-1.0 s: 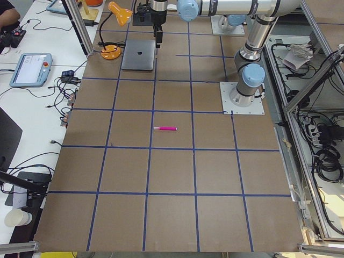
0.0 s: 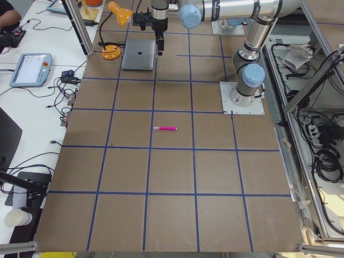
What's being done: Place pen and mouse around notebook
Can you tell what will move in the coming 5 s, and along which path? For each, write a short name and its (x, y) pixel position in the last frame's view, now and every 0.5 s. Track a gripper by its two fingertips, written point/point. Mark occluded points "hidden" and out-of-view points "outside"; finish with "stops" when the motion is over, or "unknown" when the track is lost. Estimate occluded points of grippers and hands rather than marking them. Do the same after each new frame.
pink pen: (165, 128) (165, 128) (165, 128) (165, 128) (165, 127) (163, 119) (155, 89) (159, 67) (165, 58) (165, 57) (164, 56)
white computer mouse: (172, 8) (172, 8) (172, 8) (172, 8) (172, 8) (171, 7) (167, 2) (155, 4) (144, 11) (145, 15) (146, 18)
right gripper: (160, 55)/(160, 50) (160, 100)/(160, 94) (160, 130)/(160, 124) (160, 133)/(161, 126) (161, 132)/(161, 126) (159, 123)/(159, 118) (154, 92)/(152, 89) (159, 69)/(156, 67) (167, 60)/(163, 59) (168, 58)/(161, 57) (168, 55)/(160, 54)
left gripper: outside outside outside (173, 8)/(173, 4) (173, 9)/(173, 5) (173, 9)/(172, 5) (168, 5)/(168, 2) (156, 6)/(155, 3) (144, 14)/(144, 9) stops

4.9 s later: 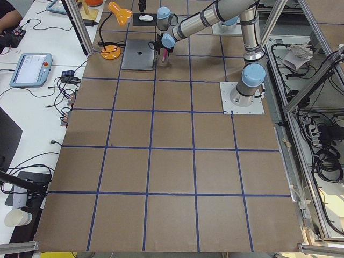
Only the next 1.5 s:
right gripper: (168, 56)/(159, 55) (167, 54)/(162, 51) (166, 51)/(164, 47) (165, 50)/(166, 45)

